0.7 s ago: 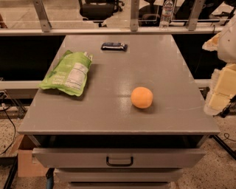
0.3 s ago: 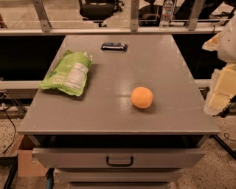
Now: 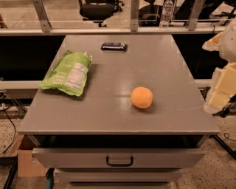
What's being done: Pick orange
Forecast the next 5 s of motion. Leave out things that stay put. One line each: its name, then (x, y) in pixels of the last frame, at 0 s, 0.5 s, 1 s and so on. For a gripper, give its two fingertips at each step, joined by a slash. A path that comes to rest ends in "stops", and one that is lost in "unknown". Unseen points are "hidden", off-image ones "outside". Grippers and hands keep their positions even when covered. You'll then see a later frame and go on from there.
orange: (142, 97) (142, 97) (142, 97) (142, 97) (142, 97) (142, 97) (142, 97) (142, 97) (142, 97) (142, 97) (146, 86)
robot gripper: (203, 47)/(208, 110) (203, 51)/(209, 109) (193, 55)/(198, 111) (179, 58)/(182, 115) (167, 60)/(171, 117) (156, 62)/(161, 118) (149, 65)/(154, 119) (146, 67)/(149, 119) (140, 77)/(143, 114) (137, 86)/(138, 107) (141, 75)/(142, 96)

